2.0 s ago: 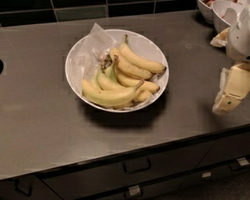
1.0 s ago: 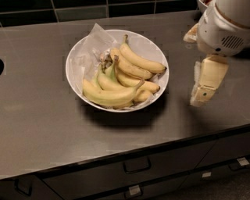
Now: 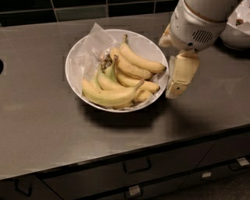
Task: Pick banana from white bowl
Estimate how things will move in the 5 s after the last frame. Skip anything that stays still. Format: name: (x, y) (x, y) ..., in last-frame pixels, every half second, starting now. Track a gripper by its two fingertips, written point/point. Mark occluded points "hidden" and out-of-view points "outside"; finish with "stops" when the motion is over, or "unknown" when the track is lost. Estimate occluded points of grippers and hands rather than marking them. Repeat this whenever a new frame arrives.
robot gripper: (170, 96)/(162, 44) (159, 96)/(154, 56) (145, 93)/(139, 57) (135, 91)/(128, 57) (135, 88)/(128, 59) (134, 86)/(128, 61) (134, 85)/(129, 62) (136, 93)/(129, 53) (136, 92)/(129, 53) (134, 83)/(129, 64) (129, 85)/(126, 71)

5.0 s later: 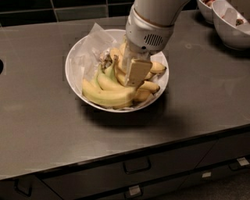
robot gripper: (129, 85)/(126, 71) (129, 86)/(125, 72) (128, 90)/(125, 75) (126, 97)/(124, 78) (123, 101)/(121, 81) (125, 104)/(123, 82) (128, 104)/(126, 83) (130, 103)/(129, 83) (130, 105)/(129, 84) (129, 109)/(129, 87) (128, 110)/(128, 89)

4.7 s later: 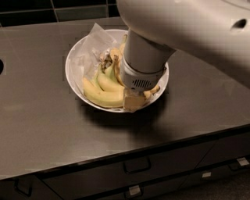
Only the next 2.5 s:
yellow-green banana: (111, 98) (111, 98) (111, 98) (111, 98) (114, 88) (118, 78)
robot gripper: (129, 110)/(129, 89) (128, 109)/(128, 90) (127, 109)/(127, 90) (127, 109)/(127, 91) (130, 99)/(130, 81) (133, 88)/(132, 71)

